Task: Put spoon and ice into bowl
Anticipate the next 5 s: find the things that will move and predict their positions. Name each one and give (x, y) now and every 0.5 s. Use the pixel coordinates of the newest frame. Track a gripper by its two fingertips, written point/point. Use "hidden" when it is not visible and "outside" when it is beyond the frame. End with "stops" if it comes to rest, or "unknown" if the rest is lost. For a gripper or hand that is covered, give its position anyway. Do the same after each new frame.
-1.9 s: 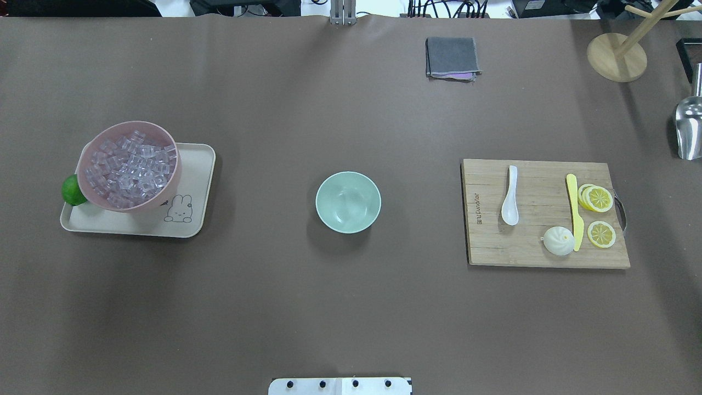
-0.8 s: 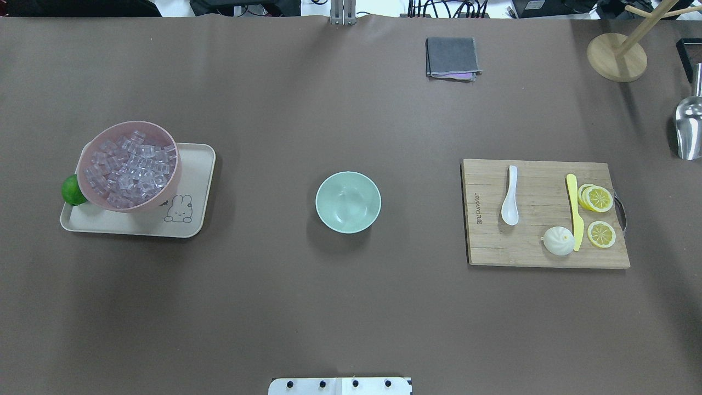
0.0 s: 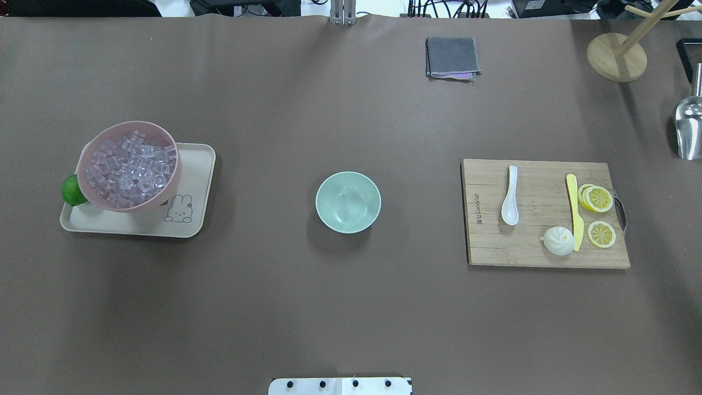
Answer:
robot's left gripper: outside outside outside (24, 122)/(59, 121) (85, 154)/(123, 152) (105, 171)/(143, 171) (110, 179)/(147, 179) (112, 178)/(149, 179) (115, 178)/(151, 179) (117, 179)/(153, 181) (124, 180)/(149, 181)
robot's right gripper: outside outside (690, 132)/outside (593, 146)/(636, 147) (555, 156)/(598, 158) stops

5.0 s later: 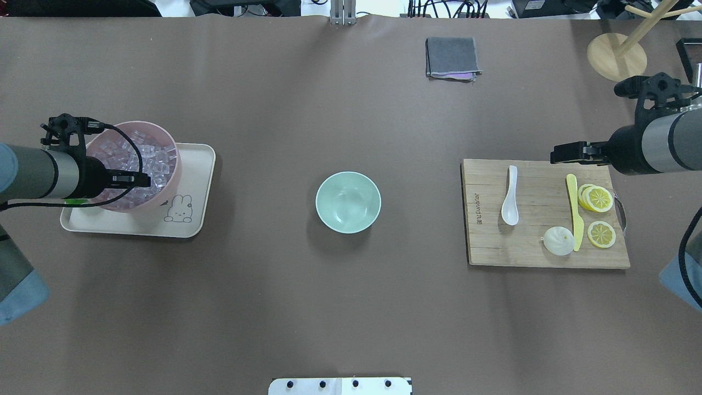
clear ice cube: hidden hidden hidden (201, 154) (293, 143) (339, 181) (364, 209) (355, 216) stops
clear ice cube: hidden hidden hidden hidden hidden hidden (354, 217) (337, 212) stops
robot's left gripper: (124, 180)/(149, 181) (128, 180)/(147, 180) (133, 178)/(152, 179) (191, 141)/(209, 138) (283, 141)/(301, 136) (323, 176)/(340, 171) (321, 190)/(352, 182) (285, 169)/(323, 162) (106, 101)/(144, 104) outside/(37, 110) outside/(32, 111)
robot's right gripper: (552, 158)/(595, 160) (552, 158)/(595, 160) (552, 157)/(595, 159) (551, 157)/(594, 159) (544, 156)/(587, 157) (538, 155)/(581, 156) (536, 156)/(578, 156) (532, 158)/(574, 158) (511, 164)/(552, 167) (500, 177)/(537, 179) (500, 185)/(526, 188)

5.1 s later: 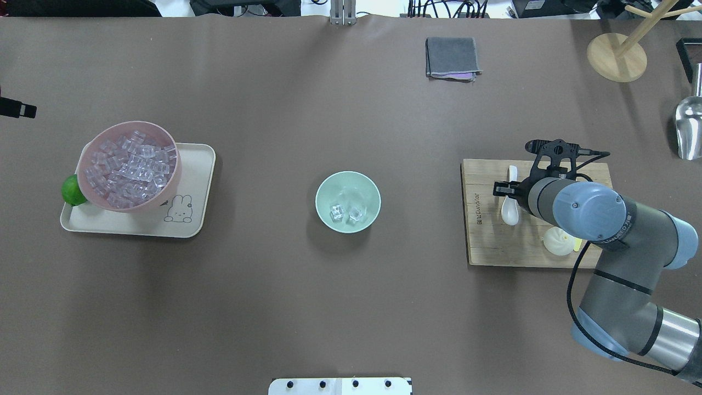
white ceramic spoon: (510, 198) (508, 197) (497, 192) (449, 182) (408, 181) hidden (353, 199) hidden (353, 199) stops
robot's left gripper: outside/(32, 111) outside/(33, 111) outside/(35, 110) outside/(36, 111) outside/(36, 112) outside/(35, 114) outside/(35, 115) outside/(34, 117) outside outside outside
robot's right gripper: (501, 186)/(525, 189) (501, 188)/(520, 191) (493, 183)/(500, 184) (448, 169)/(456, 172) (386, 171)/(392, 176) (359, 178)/(366, 183) (356, 181)/(372, 192) (364, 151)/(401, 170) (449, 125)/(495, 130) (557, 105)/(606, 96) outside

